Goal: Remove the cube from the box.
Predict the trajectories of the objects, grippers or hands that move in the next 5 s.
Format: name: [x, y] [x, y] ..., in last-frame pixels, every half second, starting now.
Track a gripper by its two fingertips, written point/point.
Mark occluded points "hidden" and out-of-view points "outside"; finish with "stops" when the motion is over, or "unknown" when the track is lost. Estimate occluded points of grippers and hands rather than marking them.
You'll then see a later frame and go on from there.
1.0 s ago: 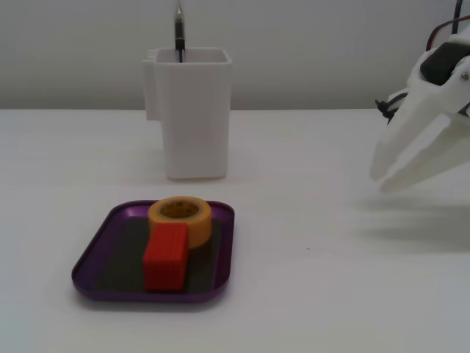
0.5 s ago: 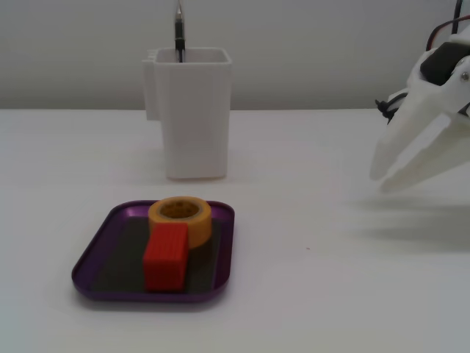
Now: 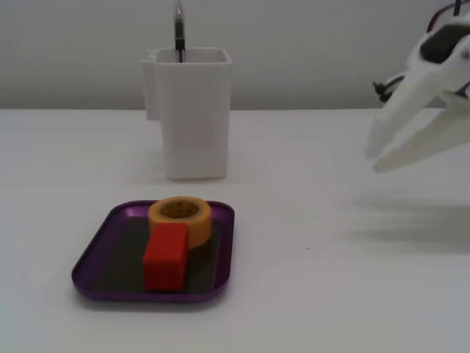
red block: [166, 257] [166, 257] [166, 257] [166, 257] [166, 256] [180, 223] [221, 125] [311, 210] [355, 252] stops
white robot gripper: [369, 157]/[376, 170] [344, 47]/[375, 90] [209, 141]/[276, 178] [134, 237]/[209, 257] [129, 252]/[194, 269] [151, 229]/[198, 242] [188, 138]/[237, 151] [278, 219]/[328, 221] [321, 256]/[373, 254] [319, 245]/[373, 244] [329, 101]/[385, 129]

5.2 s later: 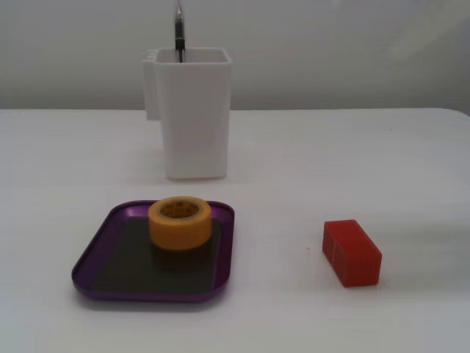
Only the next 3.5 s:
white robot gripper: [336, 9]/[392, 56] [402, 93]/[438, 141] [400, 152]/[429, 182] [400, 200]/[422, 215] [409, 204]/[422, 215] stops

